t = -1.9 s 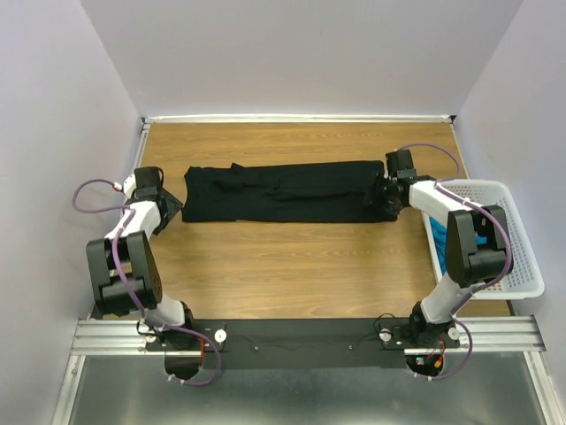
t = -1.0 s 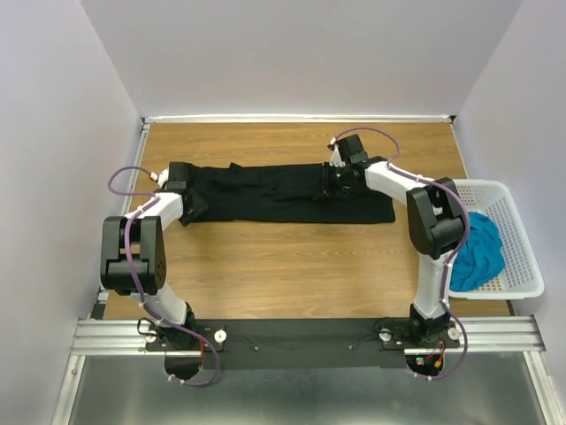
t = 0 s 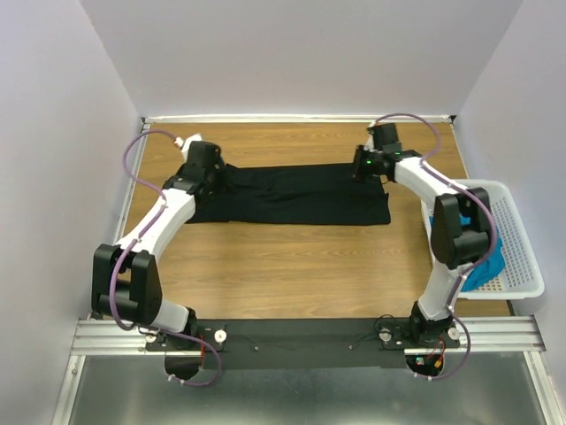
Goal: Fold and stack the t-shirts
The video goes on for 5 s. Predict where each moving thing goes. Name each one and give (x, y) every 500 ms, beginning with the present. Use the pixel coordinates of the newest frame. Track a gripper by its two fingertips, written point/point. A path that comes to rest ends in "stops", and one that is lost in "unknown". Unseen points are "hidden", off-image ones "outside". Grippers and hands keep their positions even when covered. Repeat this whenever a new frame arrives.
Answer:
black t-shirt: (287, 195) (287, 195) (287, 195) (287, 193) (287, 192) (287, 192) (287, 192) (287, 195) (285, 205) (283, 212) (283, 212)
robot's left gripper: (208, 191)/(227, 182) (268, 195)/(280, 194) (276, 192)/(283, 192) (271, 179)/(284, 178) (279, 192)/(281, 192) (267, 178)/(281, 176) (201, 193)/(211, 187) (182, 217)/(189, 212) (175, 240)/(190, 229) (200, 178)/(218, 173) (220, 177)/(233, 174)
robot's right gripper: (346, 179)/(352, 181) (374, 189)/(378, 190) (374, 194)/(376, 195) (374, 190)/(376, 191) (374, 190)/(377, 191) (374, 187)/(382, 190) (361, 196)/(370, 199) (367, 212)/(376, 214) (378, 227)/(388, 229) (317, 197)/(326, 196) (314, 207)/(322, 207)

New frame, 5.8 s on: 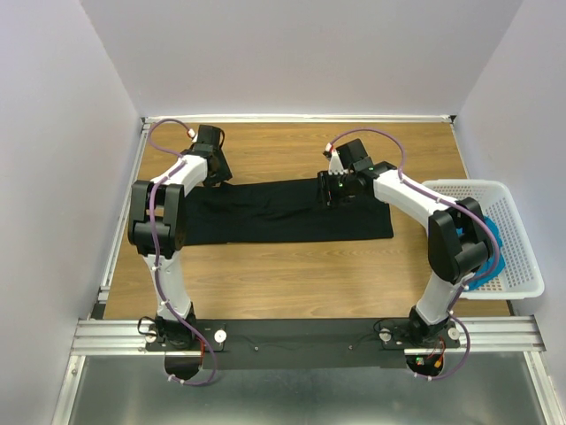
robot's left gripper: (215, 183)/(226, 179) (223, 183)/(226, 182) (225, 182)/(225, 182) (229, 174)/(229, 174) (228, 169)/(228, 169) (228, 167)/(228, 167) (228, 167)/(228, 167) (228, 166)/(228, 166) (227, 159)/(227, 159) (228, 165)/(228, 165) (224, 169)/(224, 169)
robot's right gripper: (314, 209)/(323, 209) (315, 210)/(323, 210) (315, 210)/(323, 210) (314, 209)/(322, 208) (288, 195)/(295, 196) (268, 194)/(275, 195) (264, 194)/(269, 196) (266, 196)/(266, 196) (269, 199)/(269, 199) (269, 198)/(269, 198) (272, 189)/(272, 189)

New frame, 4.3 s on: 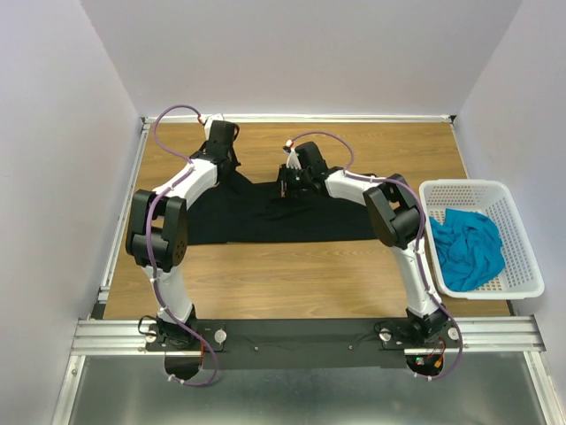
robot's left gripper: (228, 163)/(228, 163) (225, 171)/(225, 171) (220, 174)/(220, 174) (216, 188)/(216, 188) (212, 191)/(212, 191) (215, 186)/(215, 186) (210, 198)/(211, 197) (198, 207)/(215, 195) (210, 194)/(219, 189) (221, 208)/(225, 206) (219, 204)/(227, 199)
robot's right gripper: (269, 198)/(269, 198) (271, 193)/(271, 193) (274, 198)/(274, 198) (274, 199)/(274, 199) (271, 205)/(271, 205) (273, 200)/(273, 200) (271, 211)/(271, 211) (273, 212)/(277, 209) (261, 205)/(267, 200) (250, 217)/(253, 215) (272, 220)/(275, 219)

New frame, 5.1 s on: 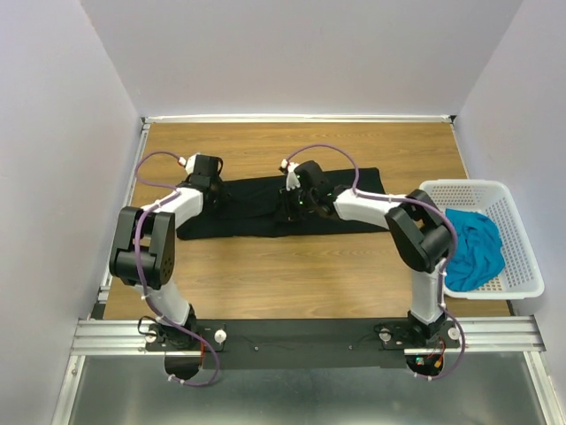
robot's left gripper: (216, 203)/(227, 196) (204, 199)/(214, 192) (178, 222)/(195, 207) (175, 231)/(186, 220) (178, 234)/(192, 224) (180, 232)/(190, 225) (183, 230)/(183, 230) (178, 236)/(178, 236) (168, 230)/(173, 224) (203, 226)/(209, 221) (211, 197)/(217, 193)
robot's right gripper: (275, 218)/(279, 217) (326, 205)/(333, 205) (348, 212)/(355, 212) (352, 213)/(359, 213) (354, 213)/(361, 213) (355, 213)/(362, 213) (362, 215)/(369, 216) (363, 214)/(369, 215) (361, 212)/(369, 213) (348, 221)/(356, 220) (338, 238)/(346, 236)

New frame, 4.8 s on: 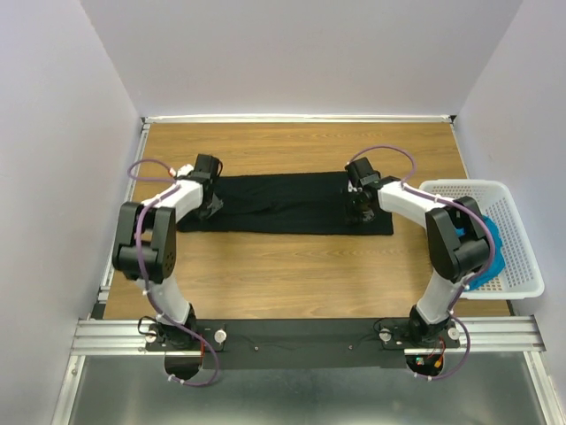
black t-shirt: (286, 204) (291, 213) (290, 213) (287, 212) (283, 211) (278, 210) stops
robot's left gripper: (207, 217)/(214, 212) (218, 167)/(225, 163) (213, 157)/(230, 148) (245, 171)/(262, 164) (252, 172)/(267, 167) (250, 159)/(268, 154) (235, 122)/(259, 110) (242, 253)/(263, 246) (247, 285)/(268, 278) (248, 295)/(268, 288) (253, 295)/(270, 290)
robot's right gripper: (346, 225)/(355, 224) (302, 268)/(310, 264) (301, 258)/(314, 248) (320, 257)/(332, 249) (309, 270)/(321, 263) (283, 272)/(296, 264) (304, 235)/(325, 228) (328, 256)/(343, 252) (330, 267)/(340, 265) (327, 269)/(338, 267) (327, 274)/(337, 272)

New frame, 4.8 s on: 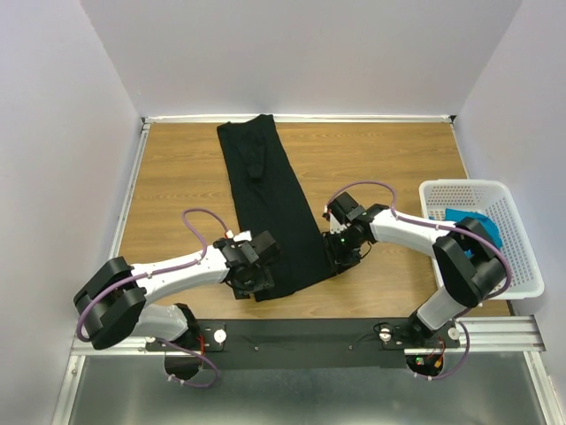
black t-shirt: (274, 211) (274, 211) (273, 208) (268, 195) (264, 182) (262, 175) stops
robot's left gripper: (251, 295)/(269, 289) (255, 296)/(268, 292) (264, 294)/(264, 294) (258, 285)/(258, 285) (239, 216)/(239, 216) (232, 198)/(232, 198) (232, 190)/(232, 190) (232, 193)/(232, 193) (220, 193)/(239, 186) (248, 208)/(249, 208) (248, 221)/(248, 221)
robot's right gripper: (327, 273)/(337, 272) (327, 273)/(336, 272) (330, 274)/(330, 274) (329, 261)/(329, 261) (302, 198)/(302, 198) (301, 187)/(301, 187) (298, 178)/(298, 178) (297, 178)/(297, 178) (293, 183)/(302, 180) (281, 185)/(283, 184) (274, 194)/(274, 194)

